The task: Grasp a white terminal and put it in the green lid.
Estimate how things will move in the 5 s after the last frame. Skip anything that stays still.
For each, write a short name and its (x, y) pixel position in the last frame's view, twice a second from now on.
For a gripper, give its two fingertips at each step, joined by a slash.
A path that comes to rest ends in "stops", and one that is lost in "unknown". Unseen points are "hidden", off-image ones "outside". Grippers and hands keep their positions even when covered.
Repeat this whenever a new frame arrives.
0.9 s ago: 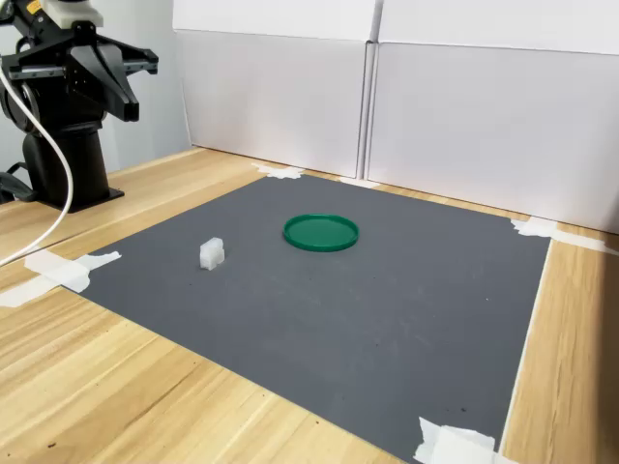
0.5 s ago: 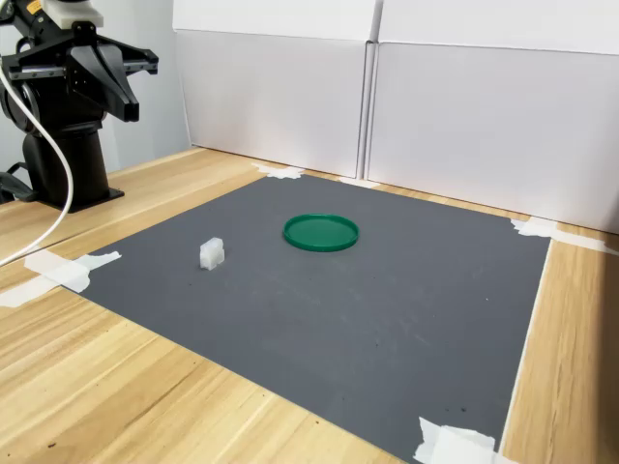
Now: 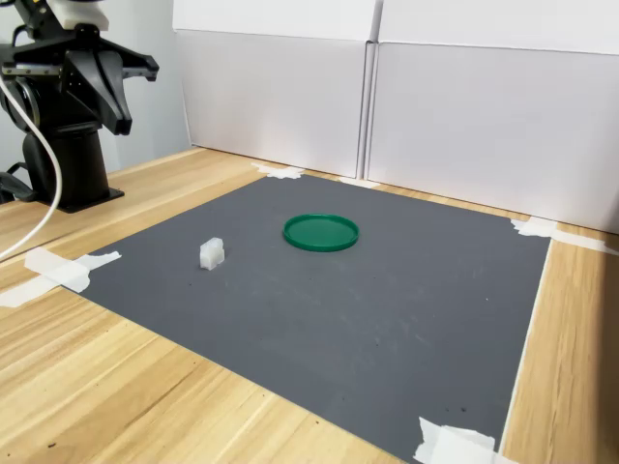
white terminal block: (212, 253) (212, 253) (212, 253) (212, 253) (212, 253) (212, 253) (212, 253) (212, 253) (212, 253) (213, 253) (227, 238)
black robot gripper: (120, 128)/(128, 127) (162, 75)/(170, 73) (210, 121)/(216, 118) (219, 153)/(221, 149) (201, 191)/(205, 184) (196, 200)/(204, 181) (195, 219)/(209, 195) (199, 247)/(215, 217) (204, 265)/(221, 231) (208, 267)/(220, 240) (224, 249)/(230, 233)

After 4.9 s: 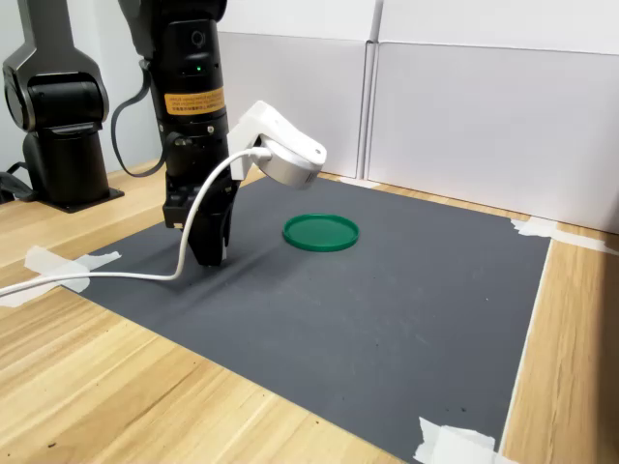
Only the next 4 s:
white terminal block: (214, 252) (280, 179) (323, 160) hidden hidden (321, 222) stops
black robot gripper: (210, 264)/(218, 246) (282, 189)/(279, 179) (328, 170)/(318, 163) (327, 206)/(316, 197) (328, 227)/(314, 213) (341, 198)/(323, 184) (344, 101)/(337, 103) (249, 103)/(248, 103) (153, 105)/(159, 104)

